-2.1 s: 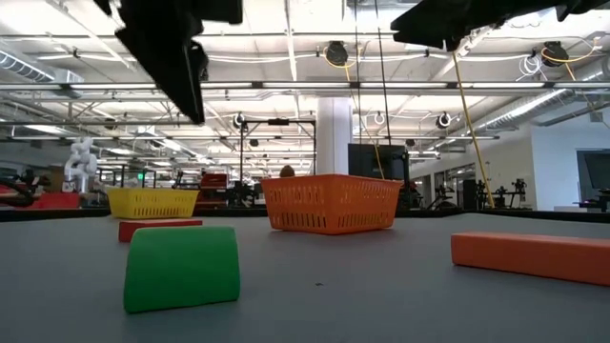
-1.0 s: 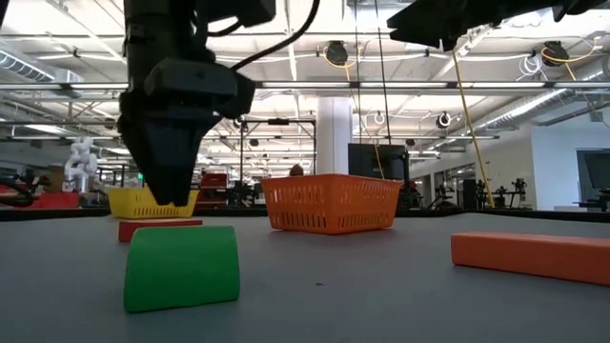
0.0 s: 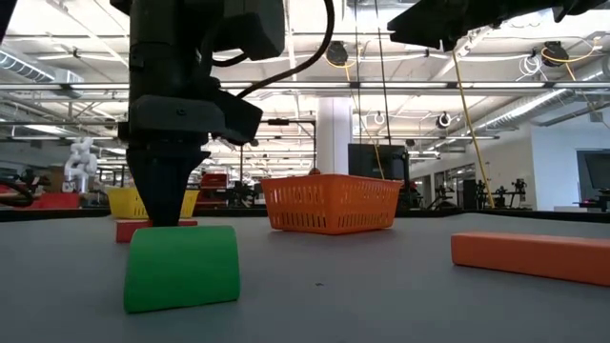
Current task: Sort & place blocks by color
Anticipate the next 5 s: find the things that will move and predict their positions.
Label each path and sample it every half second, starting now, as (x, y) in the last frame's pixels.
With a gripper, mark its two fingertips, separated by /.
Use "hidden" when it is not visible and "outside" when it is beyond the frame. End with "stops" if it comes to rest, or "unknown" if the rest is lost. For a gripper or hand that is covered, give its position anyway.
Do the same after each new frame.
red rectangular block: (156, 232) (224, 162) (306, 8) (294, 0) (304, 3) (315, 5) (321, 4) (324, 2) (321, 2) (321, 5) (333, 9)
robot's left gripper: (158, 237)/(160, 243) (227, 169)/(230, 169) (310, 17)/(316, 2) (306, 3)/outside (303, 27)/(306, 1) (323, 17)/outside (331, 10)/outside (330, 10)/outside (330, 12)/outside (328, 17)/outside outside
robot's right gripper: (388, 21)/(391, 33) (388, 23)/(392, 34) (396, 1)/(388, 14) outside outside outside outside outside outside outside outside

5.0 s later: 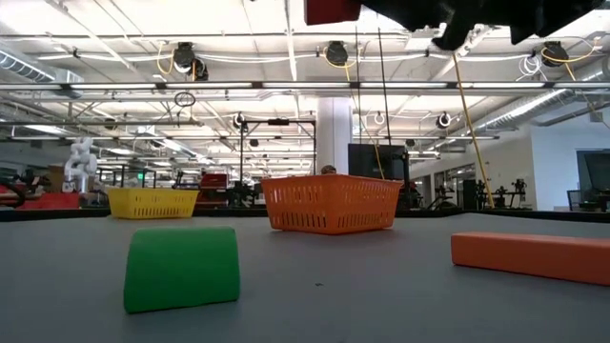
red rectangular block: (333, 9) (381, 39) (476, 36) hidden hidden hidden hidden hidden hidden hidden hidden
robot's left gripper: outside outside (320, 32)/(323, 28) (312, 59)/(315, 57) (295, 51)/(299, 48) (291, 50)/(295, 48) (277, 67)/(281, 66) (273, 71)/(277, 70) (277, 81)/(281, 80) (260, 59)/(264, 54) (256, 31)/(257, 21)
robot's right gripper: outside (377, 24)/(375, 26) outside/(495, 3) outside outside outside outside outside/(503, 46) (476, 102)/(472, 133) (454, 119)/(442, 137) (435, 144)/(430, 156)

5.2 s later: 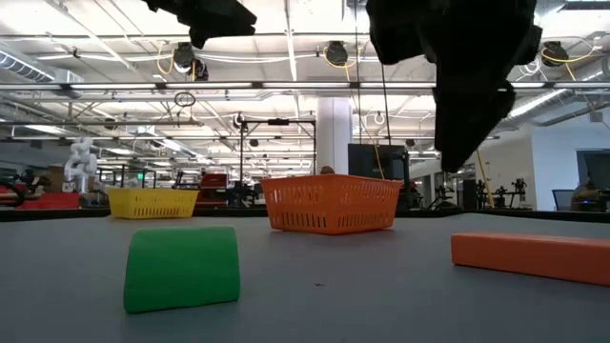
orange rectangular block: (539, 257) (539, 257) (541, 257) (545, 255) (516, 235) (379, 152) (292, 86) (268, 58) (260, 44) (261, 39) (259, 28)
robot's left gripper: (255, 32)/(256, 22) (255, 32)/(256, 22) (248, 27)/(246, 15) (246, 28)/(244, 16) (245, 30)/(243, 18) (245, 31)/(242, 19) (242, 38)/(239, 29) (245, 87)/(241, 86) (272, 77)/(267, 74) (286, 50)/(277, 34) (284, 44)/(277, 33)
robot's right gripper: (443, 148)/(449, 168) (468, 144)/(476, 176) (513, 232)/(520, 248) (552, 311)/(555, 298) (547, 289)/(541, 281) (349, 122)/(355, 126) (270, 75)/(278, 79) (261, 61)/(269, 62) (254, 37)/(262, 38) (254, 33)/(263, 34) (249, 20)/(258, 23)

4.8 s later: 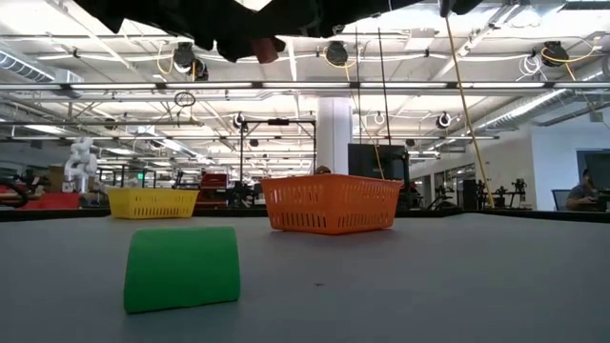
orange rectangular block: (260, 37) (256, 14) (261, 13) (262, 14) (263, 15) hidden hidden hidden (166, 155) hidden hidden
robot's left gripper: (286, 47)/(278, 33) (286, 47)/(281, 33) (286, 44)/(285, 34) (286, 34)/(290, 23) (284, 32)/(286, 29) (252, 57)/(254, 56) (189, 101)/(192, 102) (171, 145)/(175, 147) (168, 153)/(180, 157) (194, 144)/(205, 143) (216, 91)/(207, 73)
robot's right gripper: (251, 26)/(260, 29) outside/(259, 5) (256, 3)/(266, 10) outside/(271, 7) outside/(274, 13) (255, 2)/(274, 14) outside/(274, 8) outside outside outside outside

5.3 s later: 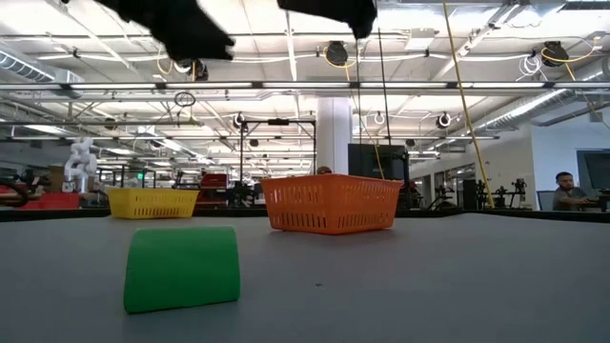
green half-round block: (182, 269) (182, 269) (182, 269) (182, 269) (184, 269) (187, 267) (191, 258) (188, 253) (188, 249) (201, 245) (204, 244)
robot's left gripper: (233, 61)/(234, 48) (239, 51)/(241, 37) (232, 62)/(232, 49) (211, 70)/(205, 58) (206, 75)/(198, 62) (206, 75)/(198, 62) (209, 71)/(202, 57) (208, 72)/(201, 59) stops
robot's right gripper: outside (225, 26)/(241, 69) (167, 8)/(210, 84) (114, 121)/(191, 182) (183, 192)/(222, 195) (203, 234)/(232, 224) (176, 269)/(214, 249) (169, 251)/(206, 238) (184, 258)/(208, 248) (233, 134)/(237, 134) (187, 136)/(204, 147)

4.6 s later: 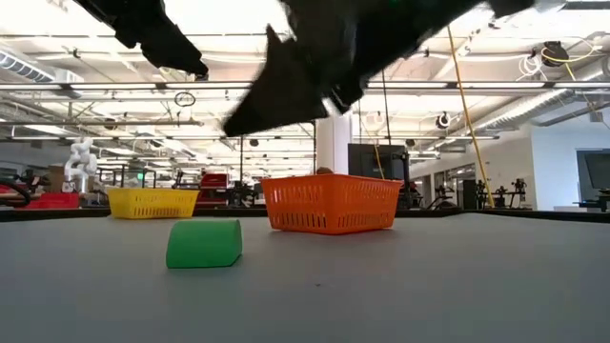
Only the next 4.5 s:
green half-round block: (204, 244) (204, 244) (204, 244) (204, 244) (212, 244) (251, 245) (432, 267) (534, 281) (555, 281) (583, 281)
robot's left gripper: (208, 72)/(201, 59) (206, 75)/(198, 62) (206, 75)/(199, 61) (210, 70)/(203, 56) (188, 93)/(178, 84) stops
robot's right gripper: (232, 132)/(232, 132) (182, 129)/(208, 146) (188, 135)/(238, 179) (117, 25)/(177, 109) (68, 118)/(154, 187) (154, 220)/(229, 255) (373, 278)/(398, 279) (492, 107)/(478, 159) (466, 140)/(456, 185) (592, 309)/(541, 289)

